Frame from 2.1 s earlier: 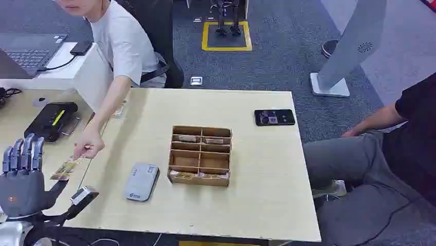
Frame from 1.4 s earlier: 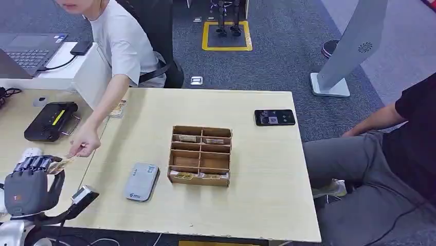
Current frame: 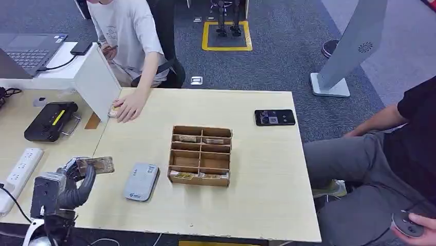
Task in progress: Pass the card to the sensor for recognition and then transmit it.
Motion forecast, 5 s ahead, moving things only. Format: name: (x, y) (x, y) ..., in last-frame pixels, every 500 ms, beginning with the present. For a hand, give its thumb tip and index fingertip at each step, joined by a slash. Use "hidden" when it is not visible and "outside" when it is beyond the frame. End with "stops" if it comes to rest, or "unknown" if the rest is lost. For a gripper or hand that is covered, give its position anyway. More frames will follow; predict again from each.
gold trading card: (95, 166) (112, 168) (120, 168) (119, 171) (117, 175) (114, 183) (117, 188) (118, 189) (117, 191) stops
grey card reader: (142, 181) (142, 181) (142, 181) (142, 181) (142, 181) (142, 181) (142, 181) (142, 181) (142, 181) (145, 177) (150, 167)
robot hand: (91, 166)/(87, 160) (108, 168)/(102, 164) (117, 168)/(111, 165) (117, 171)/(110, 170) (116, 176)/(110, 175) (114, 183)/(108, 181) (116, 188)/(110, 186) (116, 188)/(110, 186) (116, 190)/(109, 187) stops
white-shirted person's left hand (as seen in image): (109, 46)/(116, 48) (117, 39)/(122, 45) (99, 36)/(114, 46) outside outside outside outside outside outside outside outside
black-shirted person's right hand (as seen in image): (410, 216)/(392, 228) (382, 215)/(368, 228) (369, 224)/(359, 237) (369, 237)/(364, 243) (370, 242)/(366, 245) (372, 243)/(368, 245) (372, 241)/(368, 245) (371, 241)/(367, 245) (370, 240)/(367, 245) (379, 241)/(374, 245) (412, 233)/(413, 243)

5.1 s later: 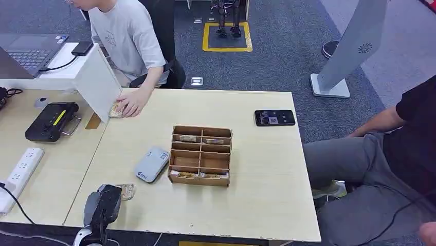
gold trading card: (119, 192) (103, 176) (91, 151) (80, 121) (74, 98) (85, 97) (101, 96) (116, 106) stops
robot hand: (117, 192)/(110, 188) (101, 177)/(95, 176) (87, 154)/(84, 152) (76, 125)/(75, 120) (69, 102)/(70, 96) (78, 106)/(69, 89) (87, 110)/(61, 74) (91, 112)/(57, 72) (126, 154)/(108, 111) (163, 207)/(167, 165) (173, 221)/(184, 183)
white-shirted person's right hand (as seen in image): (118, 100)/(118, 111) (122, 102)/(125, 112) (117, 100)/(120, 112) (104, 95)/(107, 110) (94, 92)/(93, 107) (97, 94)/(89, 100) (113, 91)/(108, 97) (122, 96)/(121, 102) (120, 98)/(122, 106) stops
black-shirted person's right hand (as seen in image): (420, 230)/(422, 243) (418, 210)/(408, 217) (406, 198)/(394, 205) (389, 190)/(380, 200) (375, 184)/(369, 197) (379, 188)/(374, 196) (405, 180)/(401, 189) (429, 158)/(429, 170) (410, 156)/(413, 169) (391, 158)/(396, 169) (379, 161)/(385, 172)

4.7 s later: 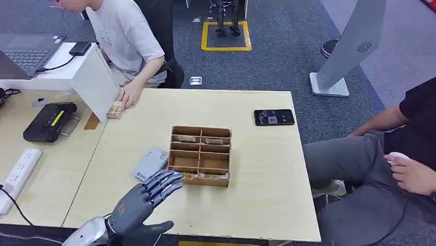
robot hand: (172, 224)/(183, 184) (173, 219)/(186, 183) (176, 215)/(188, 179) (181, 211)/(189, 172) (182, 205)/(189, 167) (184, 200)/(189, 161) (186, 197)/(189, 158) (188, 196)/(191, 156) (185, 192)/(186, 152) stops
black-shirted person's right hand (as seen in image): (386, 157)/(391, 168) (374, 163)/(381, 174) (366, 168)/(374, 178) (362, 168)/(370, 178) (358, 165)/(366, 175) (354, 162)/(361, 172) (350, 162)/(357, 172) (346, 164)/(354, 174) (345, 164)/(353, 174) (347, 161)/(355, 172) (348, 160)/(356, 171)

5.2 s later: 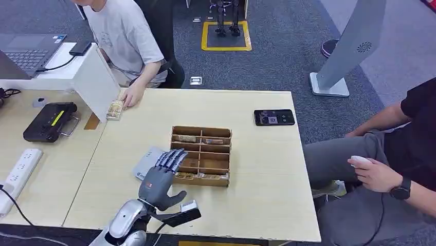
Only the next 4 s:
gold trading card: (183, 177) (183, 177) (183, 177) (182, 177) (174, 171) (131, 138) (96, 113) (90, 114) (85, 115)
robot hand: (185, 192)/(187, 152) (186, 189)/(188, 158) (186, 185)/(188, 165) (183, 179)/(187, 173) (171, 166)/(176, 161) (121, 123)/(130, 122) (85, 96)/(95, 96) (80, 99)/(88, 98) (79, 103)/(85, 101)
white-shirted person's right hand (as seen in image): (121, 99)/(124, 107) (121, 99)/(124, 107) (121, 100)/(124, 107) (121, 100)/(124, 107) (120, 100)/(124, 107) (121, 99)/(124, 107) (121, 91)/(129, 103) (103, 96)/(110, 110) (87, 111)/(87, 127)
black-shirted person's right hand (as seen in image): (348, 160)/(356, 171) (351, 162)/(357, 171) (353, 163)/(358, 172) (369, 164)/(374, 175) (392, 163)/(395, 175) outside (394, 201)/(400, 210) (395, 204)/(400, 212) (396, 207)/(400, 215)

